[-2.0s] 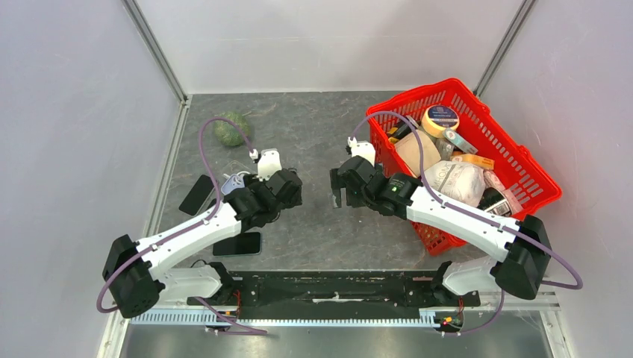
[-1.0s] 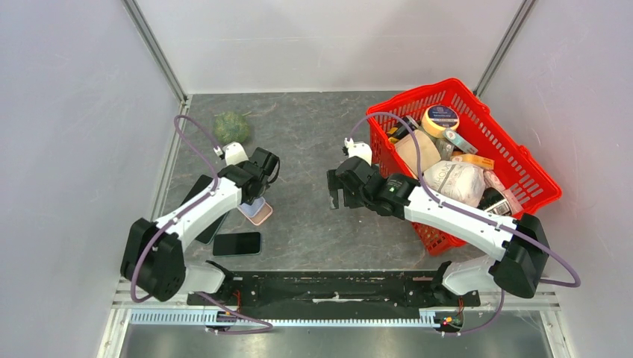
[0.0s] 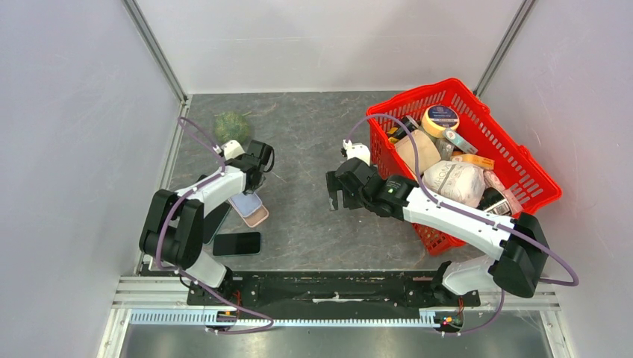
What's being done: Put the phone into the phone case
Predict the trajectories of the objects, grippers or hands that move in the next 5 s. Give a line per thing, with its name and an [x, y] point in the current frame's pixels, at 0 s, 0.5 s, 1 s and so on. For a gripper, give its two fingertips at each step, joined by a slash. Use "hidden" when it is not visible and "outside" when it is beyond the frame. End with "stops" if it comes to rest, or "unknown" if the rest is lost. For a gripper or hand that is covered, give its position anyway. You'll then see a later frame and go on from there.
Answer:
lavender phone case: [243, 197] [258, 197] [299, 204] [310, 209] stops
red basket of groceries: [461, 164] [461, 164] [461, 164] [467, 161] [478, 157] stops
robot's left gripper: [248, 185]/[248, 185] [268, 183]/[268, 183] [314, 197]/[314, 197] [321, 203]/[321, 203] [317, 203]/[333, 198] [259, 200]/[276, 186] [229, 242]/[241, 219] [233, 257]/[240, 232] [234, 257]/[237, 232] [235, 249]/[238, 231] [237, 247]/[246, 229]
robot's right gripper: [331, 199]/[359, 193] [336, 196]/[364, 192] [351, 195]/[380, 193] [359, 189]/[387, 189] [371, 180]/[398, 183] [351, 187]/[378, 187] [345, 190]/[371, 189] [342, 189]/[368, 189] [341, 190]/[367, 189] [341, 191]/[367, 190] [330, 202]/[354, 199]

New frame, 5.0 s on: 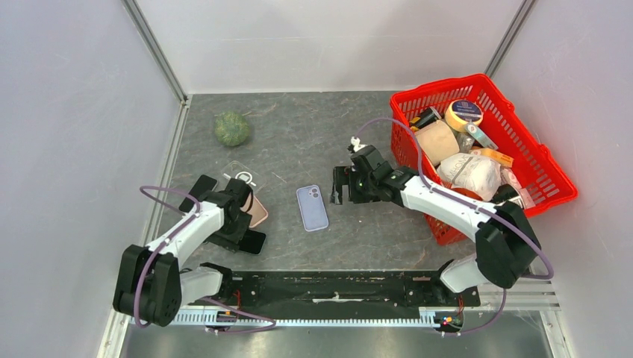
black phone: [242, 238] [261, 236] [274, 230] [282, 225] [283, 223] [310, 203] [338, 198] [352, 196] stops
robot's left gripper: [237, 248]/[245, 229] [253, 243]/[266, 227] [267, 234]/[281, 218] [274, 230]/[288, 215] [276, 223]/[292, 210] [284, 169]/[300, 164] [303, 168]/[314, 170] [306, 181]/[316, 185] [308, 188]/[310, 189] [302, 196]/[302, 196] [296, 221]/[296, 221]
robot's right gripper: [331, 200]/[356, 198] [310, 213]/[327, 212] [290, 228]/[302, 228] [286, 231]/[293, 231] [291, 230]/[291, 230] [317, 213]/[317, 213] [353, 207]/[353, 207] stops

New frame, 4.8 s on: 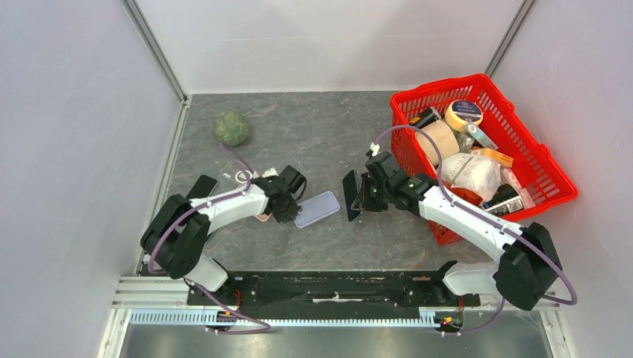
black phone: [351, 195] [349, 194] [352, 191] [354, 191] [352, 191] [349, 190] [330, 188] [319, 197] [312, 204] stops
robot's left gripper: [293, 217]/[293, 217] [299, 223]/[312, 213] [307, 192]/[322, 194] [303, 194]/[313, 198] [311, 203]/[312, 203] [299, 208]/[299, 208] [302, 212]/[306, 210] [294, 206]/[294, 206] [294, 211]/[294, 211] [298, 210]/[298, 210] [300, 207]/[300, 207]
robot's right gripper: [355, 207]/[355, 207] [353, 205]/[353, 205] [355, 203]/[355, 203] [358, 202]/[358, 202] [359, 202]/[359, 202] [354, 202]/[354, 202] [336, 199]/[336, 199] [320, 209]/[320, 209] [318, 213]/[318, 213] [315, 214]/[315, 214] [316, 219]/[328, 219]

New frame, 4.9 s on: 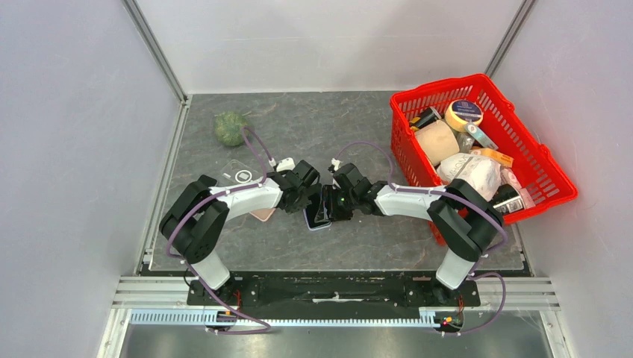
robot's right gripper: [316, 220]/[327, 220] [319, 208]/[334, 207] [323, 198]/[334, 197] [319, 196]/[325, 196] [316, 197]/[324, 196] [321, 202]/[335, 200] [326, 216]/[334, 216] [330, 218]/[330, 218] stops

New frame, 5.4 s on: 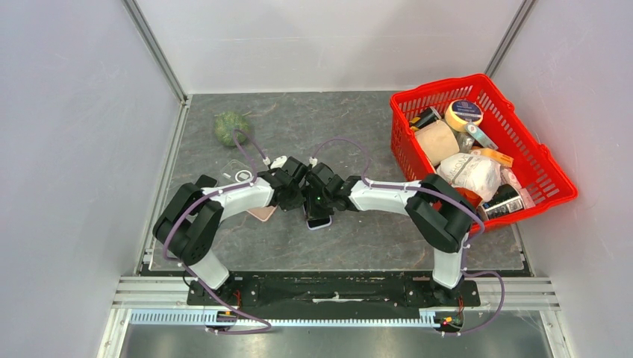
lavender phone case: [316, 207] [316, 206] [331, 203] [333, 205] [333, 205] [333, 205] [333, 205] [334, 205] [332, 206] [316, 211] [316, 211]
black phone: [316, 206] [316, 206] [331, 202] [333, 204] [333, 204] [333, 204] [333, 204] [334, 204] [332, 206] [316, 211] [316, 211]
robot's left gripper: [299, 205]/[299, 205] [300, 197]/[300, 197] [321, 190]/[321, 190] [323, 195]/[323, 195] [322, 196]/[322, 196] [323, 196]/[323, 196] [320, 197]/[320, 197] [339, 209]/[340, 209] [346, 220]/[348, 220] [325, 215]/[329, 215] [306, 199]/[328, 206]
robot's right gripper: [307, 218]/[307, 218] [322, 207]/[327, 207] [344, 203]/[355, 204] [343, 192]/[351, 194] [346, 193]/[347, 193] [346, 195]/[346, 195] [340, 187]/[340, 187] [348, 180]/[352, 181] [348, 179]/[351, 180] [335, 189]/[339, 190] [339, 185]/[358, 189]

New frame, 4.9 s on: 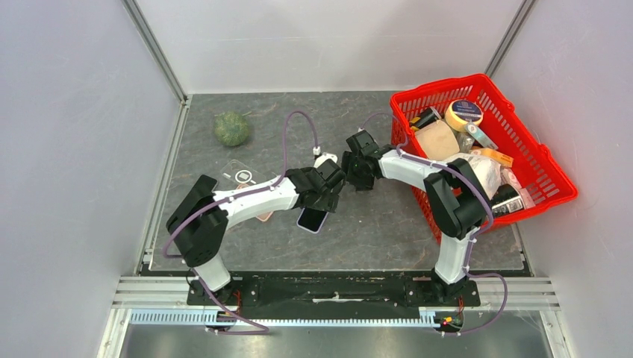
lavender phone case: [316, 211] [316, 211] [316, 211] [316, 210] [303, 194] [305, 158] stops
black phone: [316, 211] [316, 211] [316, 211] [316, 210] [303, 194] [305, 158] stops
robot's left gripper: [308, 200]/[330, 205] [309, 199]/[330, 209] [310, 200]/[331, 210] [312, 200]/[330, 209] [297, 188]/[317, 193] [295, 150]/[314, 150] [294, 148]/[315, 146] [273, 142]/[289, 136] [226, 178]/[233, 172] [229, 182]/[234, 176] [232, 181]/[232, 180]
robot's right gripper: [340, 185]/[356, 188] [340, 185]/[362, 190] [345, 188]/[368, 192] [345, 188]/[368, 191] [343, 183]/[366, 188] [345, 190]/[367, 195] [344, 193]/[367, 197] [343, 193]/[368, 197] [344, 198]/[367, 201] stops

